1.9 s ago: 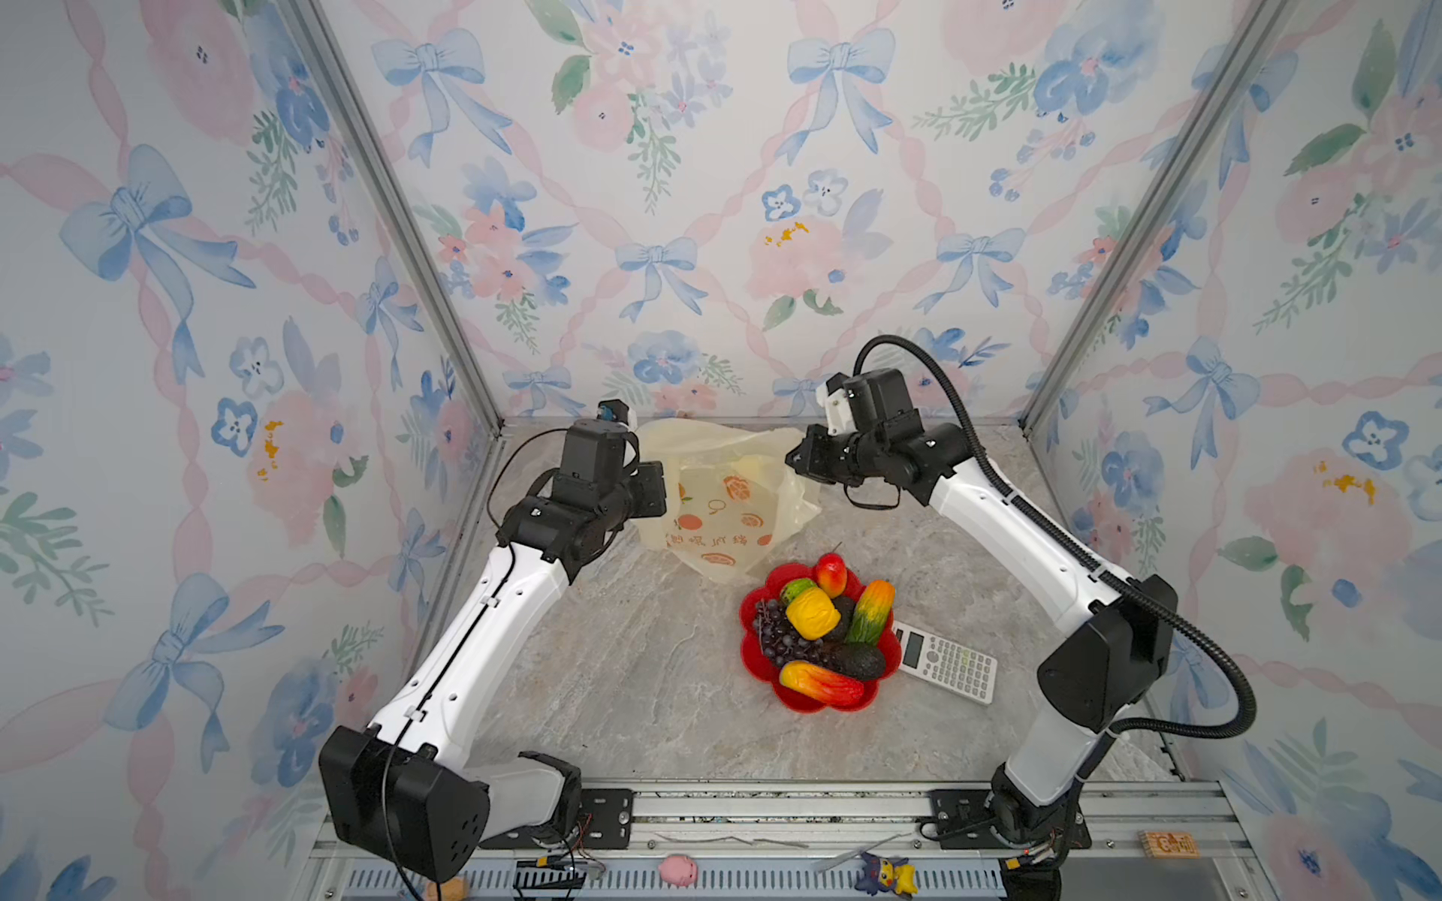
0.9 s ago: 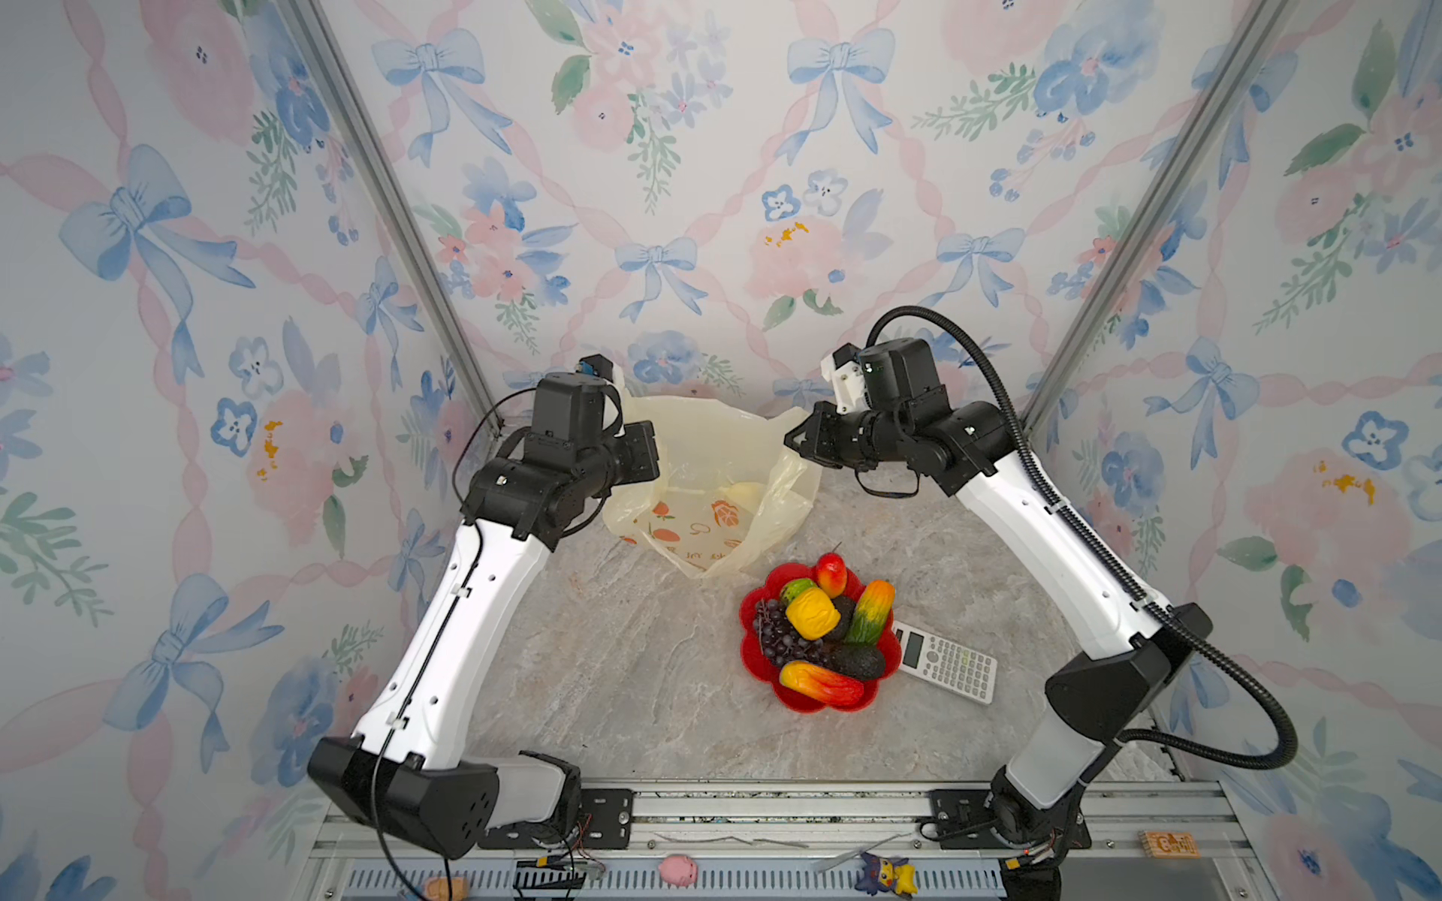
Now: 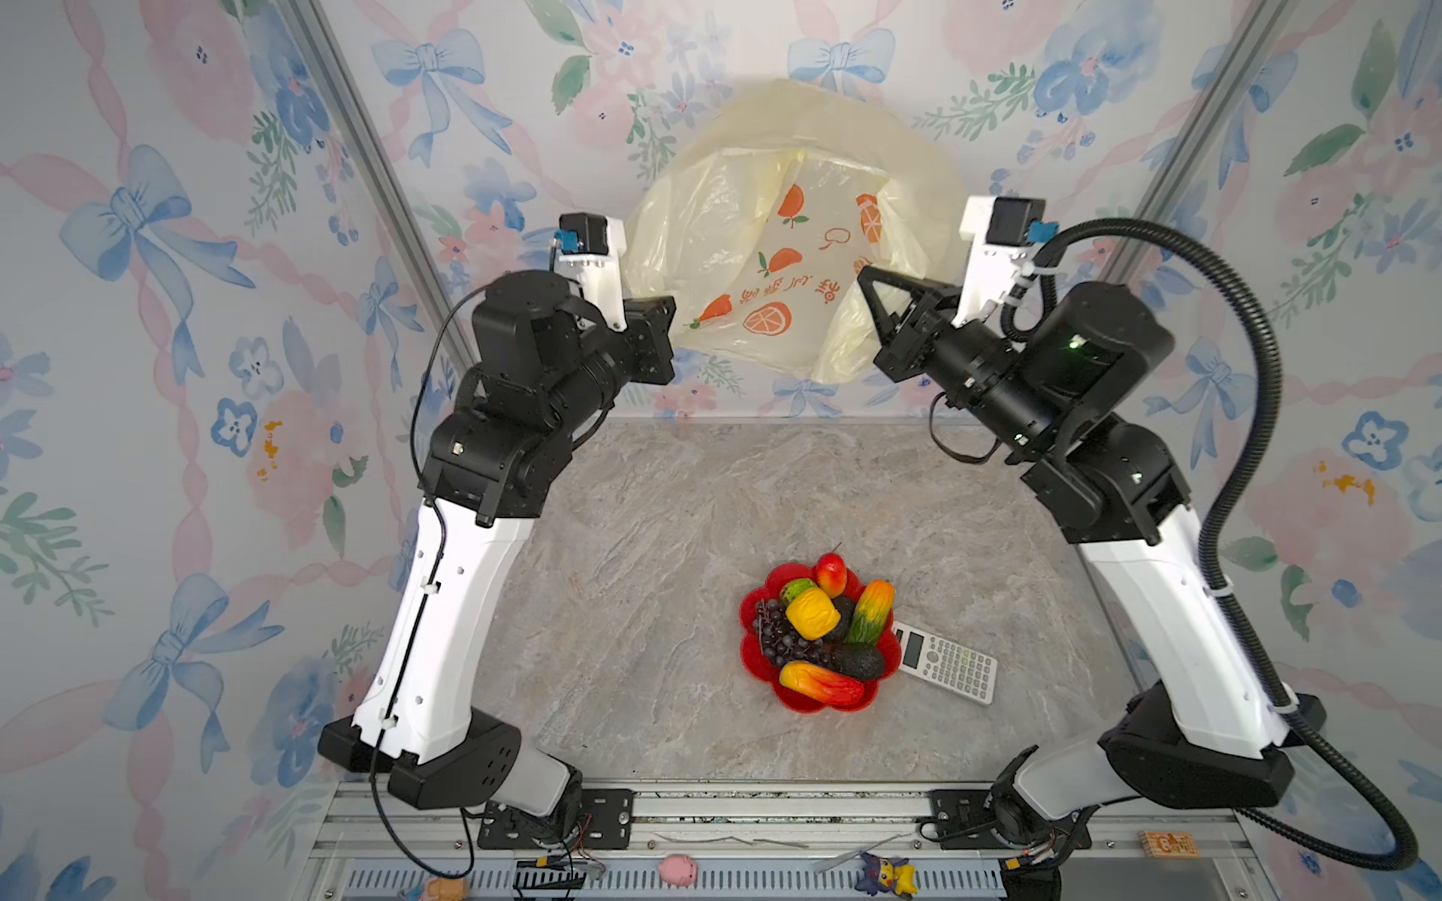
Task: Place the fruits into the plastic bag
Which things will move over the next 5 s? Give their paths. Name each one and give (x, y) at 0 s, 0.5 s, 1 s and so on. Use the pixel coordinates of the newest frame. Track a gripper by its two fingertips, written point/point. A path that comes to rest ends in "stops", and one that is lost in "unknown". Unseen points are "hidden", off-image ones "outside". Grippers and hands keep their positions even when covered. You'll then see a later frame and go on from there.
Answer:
translucent plastic bag with fruit print: (793, 234) (731, 388) (688, 492) (684, 495) (680, 498) (676, 498) (679, 501) (681, 506) (692, 508) (705, 509) (683, 513)
robot's left gripper: (677, 301)/(679, 301) (619, 524)/(620, 524) (629, 528)/(630, 528) (637, 570)/(638, 570) (642, 583)/(643, 583) (650, 577)/(651, 577) (657, 580)/(658, 579) (668, 584)/(669, 584) (666, 580)/(667, 580) (655, 586)/(657, 585) (639, 585)/(641, 584)
robot's right gripper: (851, 276)/(852, 276) (764, 504)/(766, 504) (748, 472)/(749, 472) (750, 476)/(752, 476) (757, 465)/(761, 468) (748, 464)/(779, 480) (783, 484)/(832, 493) (723, 552)/(777, 527) (752, 553)/(787, 530) (809, 503)/(810, 503) (783, 450)/(785, 450)

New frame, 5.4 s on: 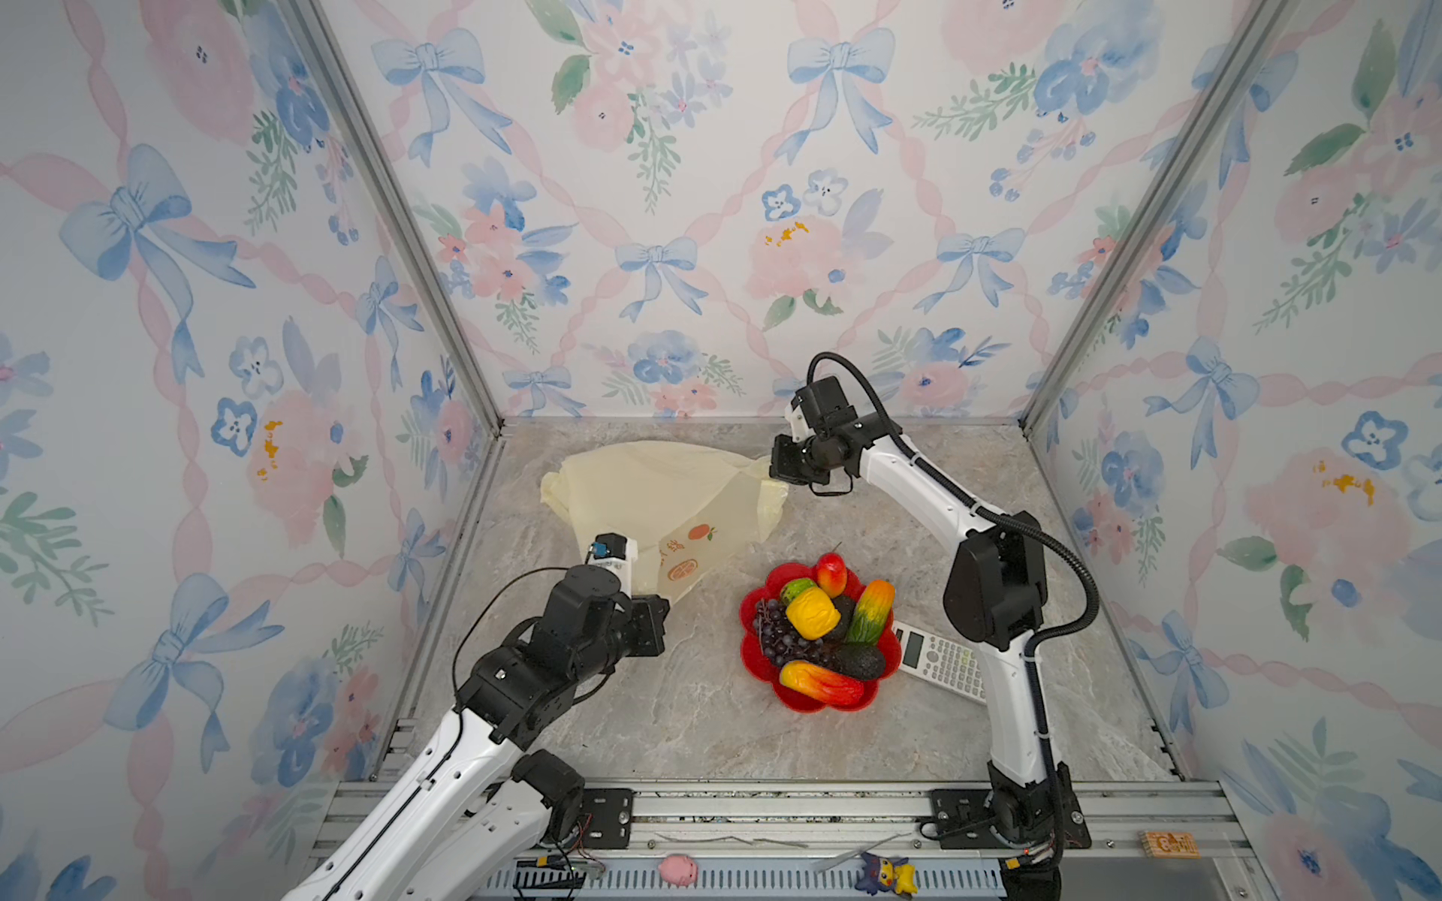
robot's right gripper: (771, 470)/(773, 470) (762, 477)/(784, 482) (785, 494)/(801, 503) (784, 481)/(799, 504) (781, 493)/(826, 508) (815, 506)/(870, 506) (790, 589)/(845, 558) (783, 633)/(828, 597) (792, 638)/(831, 607) (799, 630)/(826, 607) (791, 600)/(823, 592)

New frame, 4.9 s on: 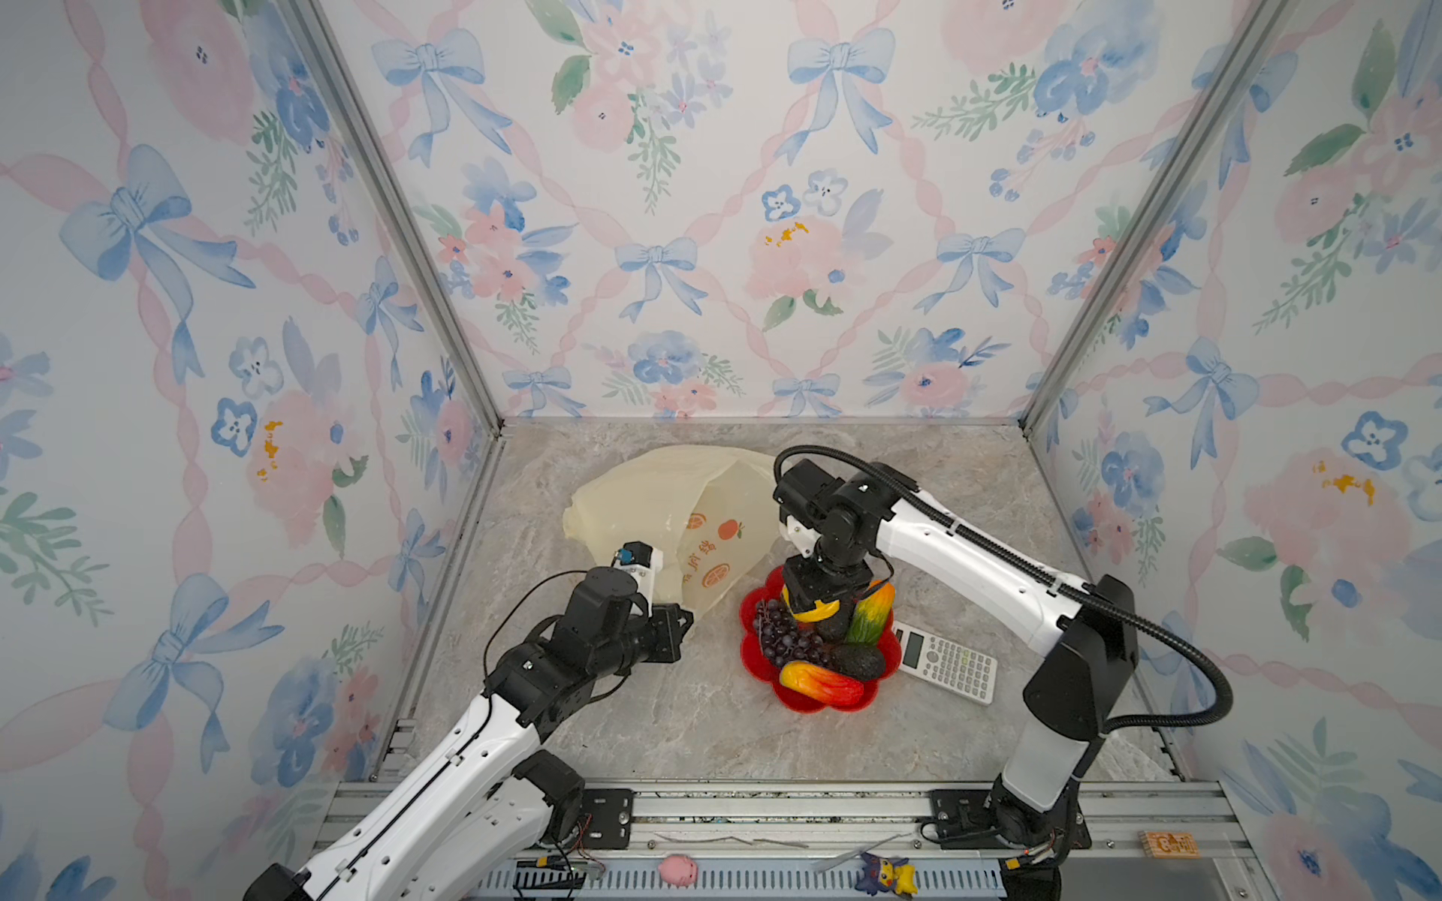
round yellow fruit: (813, 599) (775, 561) (738, 547) (710, 543) (701, 549) (705, 547) (700, 536) stops
robot's right gripper: (795, 608)/(827, 596) (759, 547)/(780, 572) (729, 521)/(737, 556) (700, 524)/(707, 555) (694, 531)/(700, 562) (676, 492)/(684, 543) (667, 488)/(678, 539) (658, 508)/(676, 558) (685, 550)/(721, 594) (756, 590)/(813, 608) (809, 664)/(860, 629)

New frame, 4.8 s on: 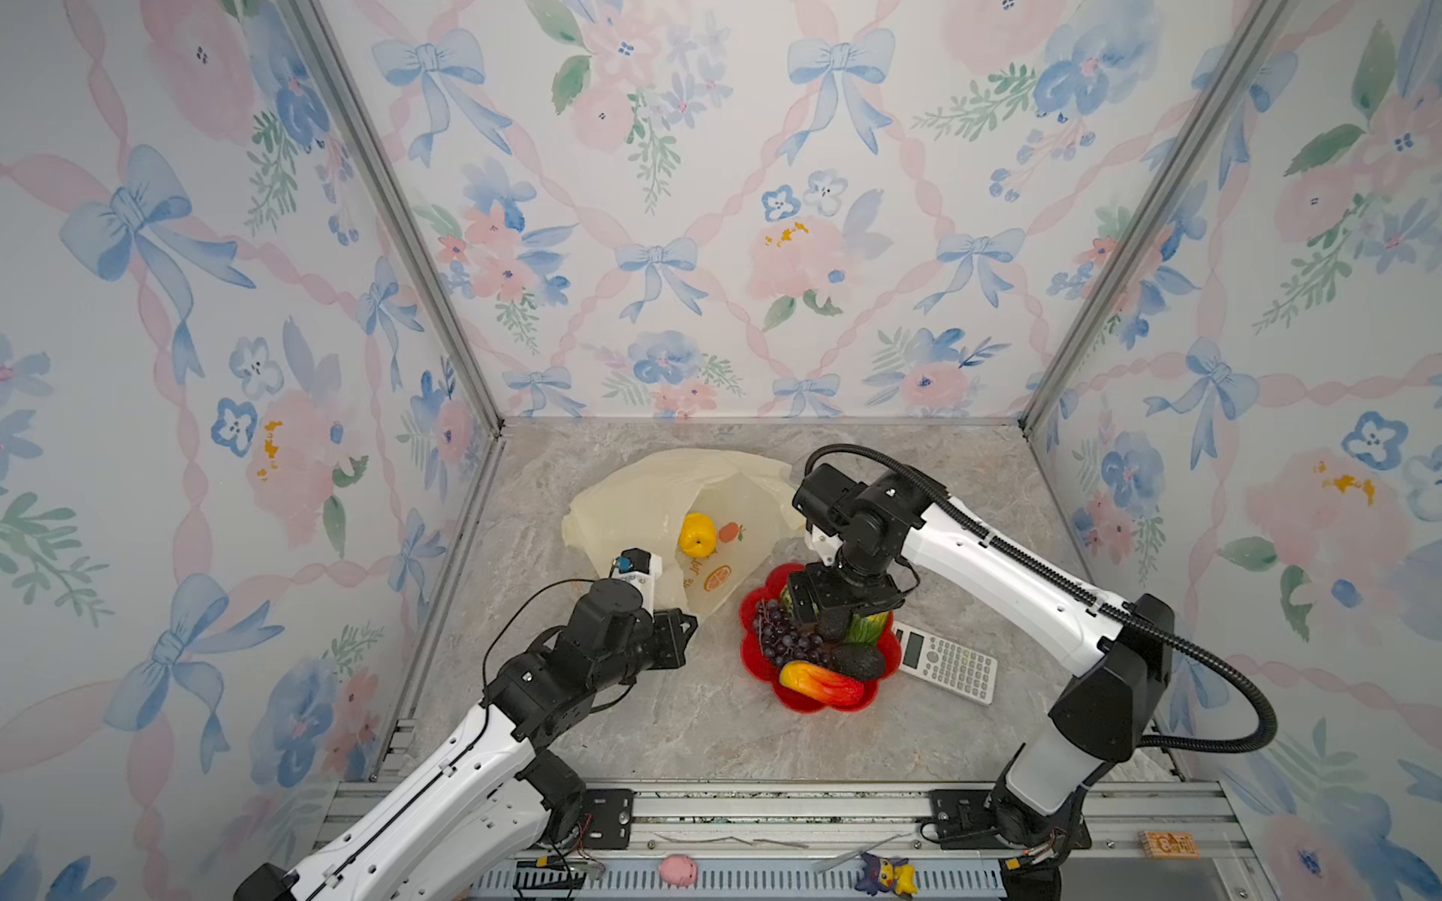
red and yellow mango: (822, 683) (822, 683) (822, 683) (822, 683) (824, 683) (825, 668) (815, 626) (798, 573) (782, 520) (729, 530) (707, 541)
robot's right gripper: (797, 624)/(857, 614) (806, 693)/(848, 644) (794, 703)/(829, 649) (799, 700)/(826, 658) (805, 692)/(821, 665) (809, 681)/(822, 660) (812, 593)/(832, 581) (869, 538)/(882, 556) (785, 503)/(795, 521) (723, 514)/(734, 530) (686, 531)/(698, 550)

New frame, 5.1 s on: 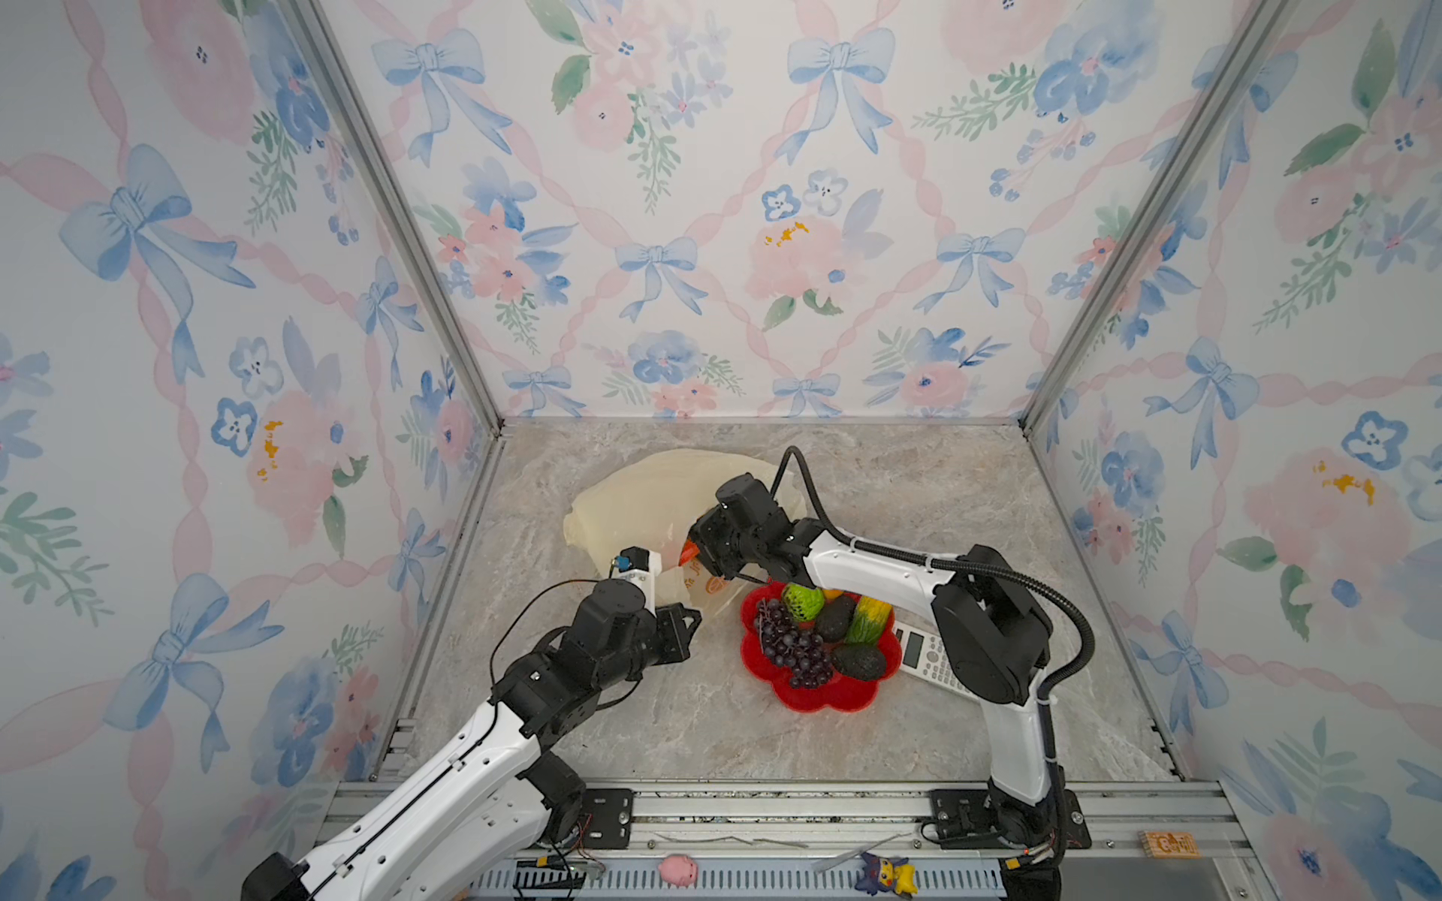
robot's right gripper: (680, 531)/(692, 551) (667, 515)/(678, 540) (662, 496)/(671, 525) (660, 486)/(671, 524) (662, 496)/(676, 532) (682, 508)/(707, 541) (748, 540)/(795, 554) (854, 617)/(917, 616) (833, 656)/(891, 637) (830, 664)/(886, 644) (828, 672)/(883, 653)

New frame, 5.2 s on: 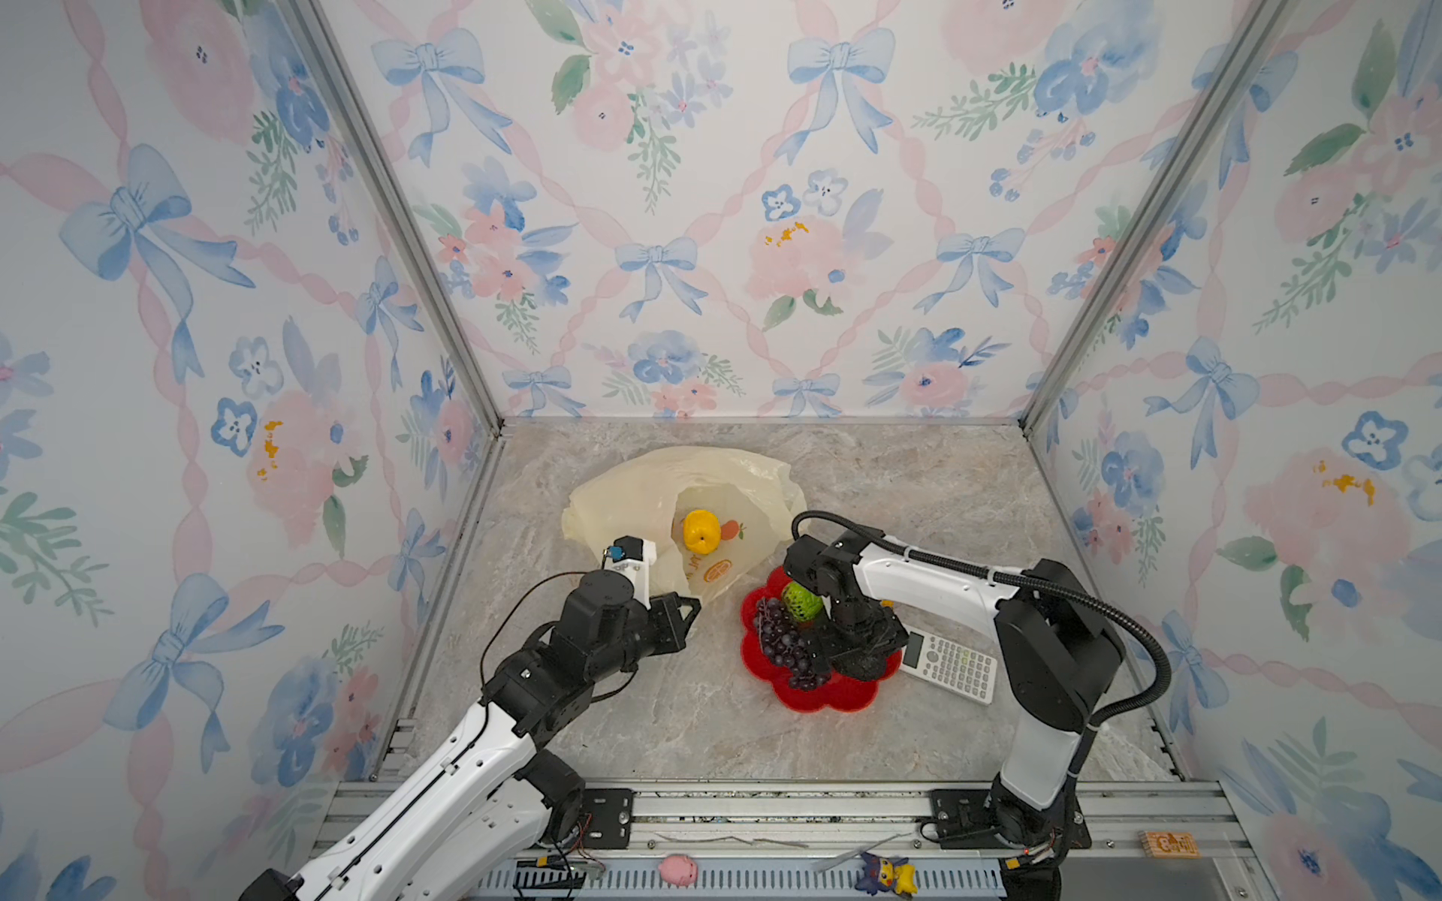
dark avocado: (856, 660) (856, 660) (860, 649) (840, 618) (773, 568) (720, 549) (704, 542) (701, 518) hidden hidden hidden
robot's right gripper: (827, 674)/(884, 654) (837, 671)/(879, 656) (844, 665)/(885, 651) (819, 624)/(862, 628) (754, 556)/(783, 584) (692, 532)/(714, 565) (658, 525)/(672, 561) (646, 484)/(654, 528) (645, 478)/(654, 527) (654, 501)/(669, 550) (677, 507)/(708, 549)

